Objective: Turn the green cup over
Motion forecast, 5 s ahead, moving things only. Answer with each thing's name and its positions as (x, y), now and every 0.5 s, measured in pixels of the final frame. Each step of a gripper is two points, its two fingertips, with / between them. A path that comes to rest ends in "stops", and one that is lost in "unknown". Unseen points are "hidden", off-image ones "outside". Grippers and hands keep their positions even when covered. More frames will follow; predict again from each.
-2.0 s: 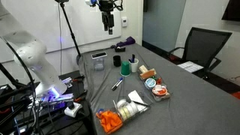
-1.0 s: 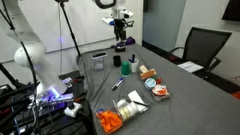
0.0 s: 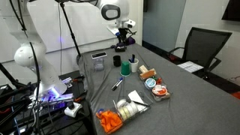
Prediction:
green cup: (125, 69) (125, 69) (125, 69) (125, 69) (125, 69) (125, 69) (126, 69) (126, 70) (122, 70) (114, 68) (108, 71)
gripper: (126, 49)/(121, 44) (129, 54)/(124, 50) (130, 62)/(125, 58) (130, 65)/(125, 61) (129, 66)/(124, 62) (128, 68)/(123, 64) (127, 68)/(124, 66) (127, 68)/(124, 66) (124, 69)/(121, 67) (115, 66)/(113, 63) (110, 69)/(108, 67)

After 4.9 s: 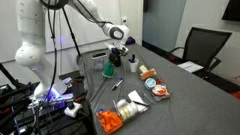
green cup: (109, 70) (104, 73) (104, 76) (101, 79) stops
gripper: (111, 67)/(109, 65) (107, 71)/(105, 69) (109, 72)/(106, 70) (114, 72)/(110, 70) (120, 73)/(116, 71) (121, 74)/(116, 71) (121, 69)/(116, 66) (120, 62)/(114, 59) (114, 63)/(108, 60) (113, 64)/(108, 60) (111, 66)/(107, 62)

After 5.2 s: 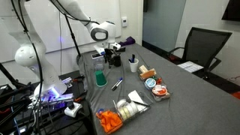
green cup: (101, 79) (101, 79) (101, 79) (101, 79) (102, 78) (103, 77) (101, 75) (102, 70) (102, 72) (101, 74) (100, 75)
gripper: (110, 68)/(106, 63) (107, 72)/(103, 67) (104, 75)/(100, 70) (102, 79)/(98, 74) (101, 79)/(98, 76) (101, 78)/(100, 76) (99, 76)/(97, 73) (100, 68)/(99, 66) (102, 72)/(101, 69) (101, 73)/(100, 70) (100, 74)/(100, 72)

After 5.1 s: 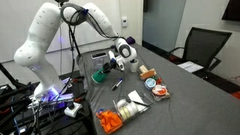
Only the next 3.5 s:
green cup: (100, 75) (100, 75) (103, 75) (106, 76) (109, 77) (109, 79) (109, 81) (109, 82)
gripper: (99, 74)/(99, 72) (99, 73)/(99, 71) (100, 74)/(101, 70) (105, 77)/(105, 71) (109, 79)/(107, 73) (110, 77)/(107, 72) (110, 74)/(106, 69) (110, 72)/(106, 68)

